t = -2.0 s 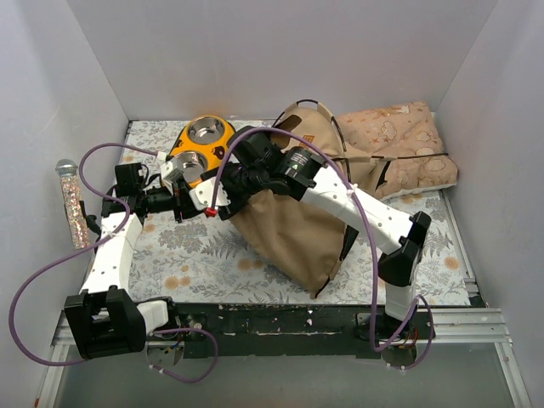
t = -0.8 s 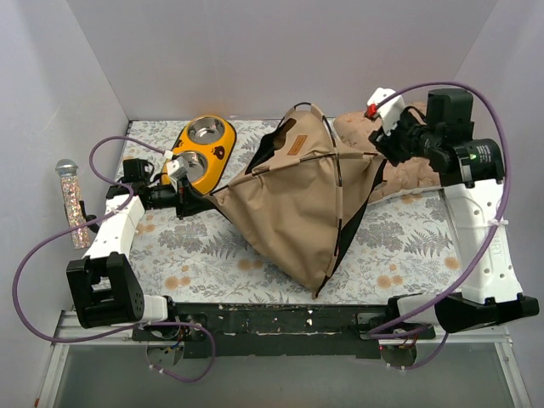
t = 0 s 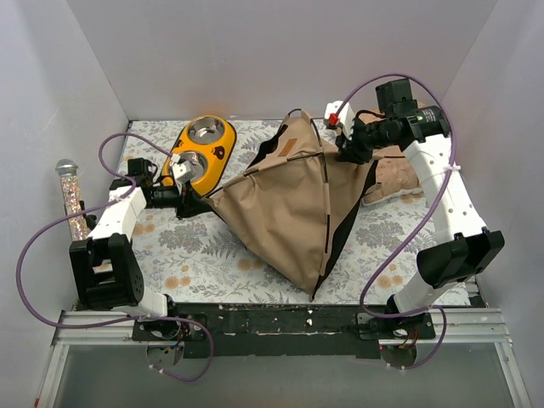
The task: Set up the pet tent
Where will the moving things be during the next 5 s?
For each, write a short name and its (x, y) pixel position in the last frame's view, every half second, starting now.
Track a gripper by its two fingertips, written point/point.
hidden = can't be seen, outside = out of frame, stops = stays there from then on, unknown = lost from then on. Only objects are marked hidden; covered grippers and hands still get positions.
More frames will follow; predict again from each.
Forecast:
tan and black pet tent with poles: (295, 201) (276, 204) (267, 206) (264, 207) (264, 207) (264, 207) (263, 208) (262, 208) (259, 209) (253, 211) (253, 212)
robot's left gripper: (211, 206)/(212, 209) (179, 189)/(191, 211) (180, 172)/(186, 186) (213, 166)/(215, 175) (233, 163)/(234, 172) (238, 168)/(239, 171) (237, 173)/(237, 175) (233, 174)/(233, 176) (233, 173)/(234, 174) (229, 174)/(229, 176) (223, 180)/(223, 182)
robot's right gripper: (335, 159)/(336, 153) (308, 163)/(308, 163) (287, 165)/(288, 150) (275, 154)/(281, 138) (244, 176)/(250, 165) (238, 179)/(244, 171) (243, 173)/(243, 173) (257, 164)/(258, 163) (231, 180)/(237, 175) (240, 175)/(240, 175) (266, 169)/(266, 169)

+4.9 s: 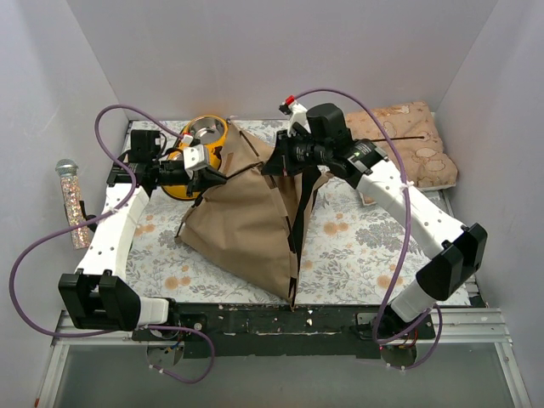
tan and black pet tent with poles: (253, 212) (255, 211) (256, 210) (257, 211) (259, 212) (261, 209) (263, 206) (264, 206) (264, 208) stops
robot's left gripper: (224, 179)/(224, 181) (217, 173)/(220, 185) (202, 182)/(205, 190) (220, 186)/(221, 189) (213, 198)/(213, 199) (208, 195)/(209, 199) (211, 184)/(217, 196) (226, 187)/(227, 188) (218, 197)/(218, 198) (213, 201)/(214, 202) (212, 201)/(213, 202)
robot's right gripper: (265, 169)/(265, 169) (282, 161)/(282, 161) (280, 161)/(280, 161) (280, 161)/(280, 161) (279, 166)/(279, 166) (284, 162)/(284, 162) (290, 155)/(290, 155) (289, 155)/(289, 155) (290, 158)/(290, 158) (289, 159)/(298, 155) (276, 170)/(286, 164)

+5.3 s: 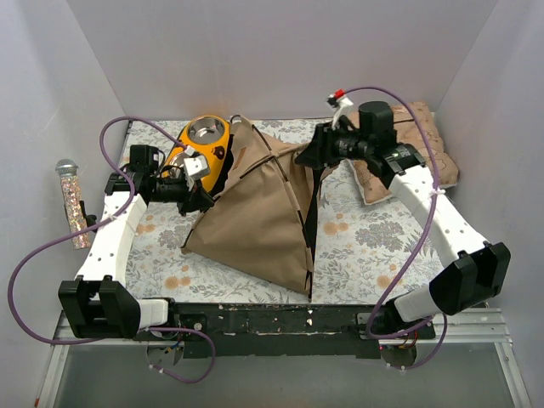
tan and black pet tent with poles: (259, 210) (259, 210) (259, 210) (262, 207) (285, 180) (308, 169) (320, 178) (313, 192) stops
robot's left gripper: (213, 202)/(213, 204) (213, 203)/(214, 204) (214, 203)/(215, 204) (214, 201)/(215, 202) (212, 173)/(221, 188) (210, 143)/(224, 163) (215, 142)/(227, 164) (227, 170)/(235, 191) (231, 181)/(235, 195) (234, 178)/(234, 180) (234, 182)/(234, 184)
robot's right gripper: (295, 159)/(305, 155) (341, 178)/(357, 173) (330, 175)/(343, 161) (329, 162)/(329, 162) (348, 104)/(348, 104) (351, 63)/(351, 63) (281, 138)/(281, 138) (273, 160)/(273, 160) (273, 166)/(274, 165) (280, 171)/(285, 145) (274, 158)/(277, 134)

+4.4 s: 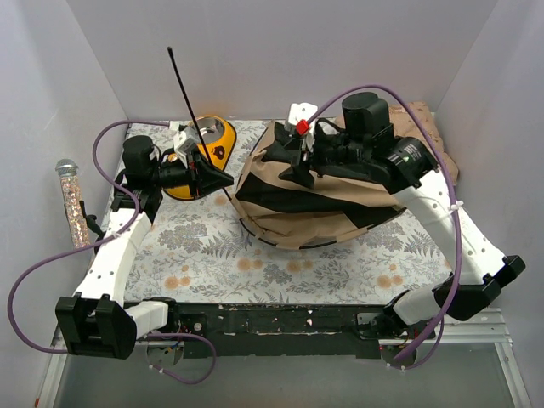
tan and black pet tent with poles: (316, 191) (316, 192) (315, 194) (314, 195) (313, 192) (312, 188) (313, 183) (313, 181) (312, 181) (313, 183) (312, 186)
robot's left gripper: (234, 179)/(234, 181) (234, 181)/(235, 183) (234, 183)/(234, 185) (234, 182)/(234, 184) (234, 181)/(234, 186) (195, 139)/(207, 159) (138, 82)/(156, 86) (139, 46)/(156, 50) (143, 29)/(154, 32) (156, 40)/(159, 40) (197, 74)/(199, 76)
robot's right gripper: (278, 175)/(283, 148) (277, 154)/(281, 131) (264, 165)/(263, 144) (261, 168)/(256, 147) (256, 160)/(256, 160) (260, 156)/(260, 156) (265, 144)/(265, 144) (266, 142)/(266, 142) (264, 144)/(264, 144) (264, 144)/(264, 144) (258, 149)/(258, 149)

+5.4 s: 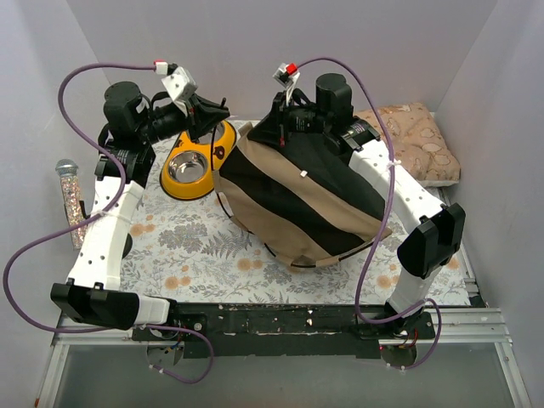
tan and black pet tent with poles: (300, 190) (297, 187) (297, 190) (297, 190) (297, 190) (296, 192) (295, 194) (295, 195) (294, 197) (293, 199) (298, 199)
robot's left gripper: (228, 111)/(229, 113) (235, 139)/(236, 141) (238, 146)/(239, 148) (240, 150)/(241, 152) (241, 153)/(242, 155) (242, 157)/(243, 159) (242, 161)/(243, 163) (242, 163)/(242, 164) (240, 164)/(241, 165) (237, 166)/(238, 168) (231, 164)/(234, 170)
robot's right gripper: (249, 133)/(249, 133) (247, 126)/(247, 126) (250, 133)/(250, 133) (252, 134)/(252, 134) (252, 135)/(252, 135) (252, 142)/(252, 142) (249, 144)/(249, 144) (247, 150)/(247, 150) (245, 156)/(245, 156) (246, 161)/(246, 161) (251, 148)/(251, 148)

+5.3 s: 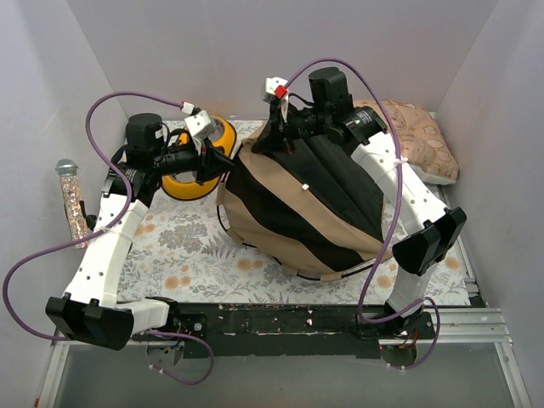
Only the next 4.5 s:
tan and black pet tent with poles: (302, 199) (305, 200) (305, 201) (306, 201) (307, 202) (308, 202) (299, 203) (294, 198) (289, 194) (282, 194)
robot's left gripper: (235, 163)/(236, 165) (239, 167)/(240, 169) (240, 172)/(241, 174) (242, 173)/(243, 175) (243, 176)/(243, 177) (244, 170)/(246, 176) (197, 134)/(213, 147) (207, 161)/(217, 177) (198, 156)/(210, 170) (198, 173)/(208, 185)
robot's right gripper: (252, 148)/(252, 148) (257, 155)/(257, 149) (259, 154)/(259, 148) (255, 151)/(255, 148) (255, 159)/(255, 156) (254, 162)/(254, 162) (262, 126)/(262, 126) (257, 106)/(257, 106) stops

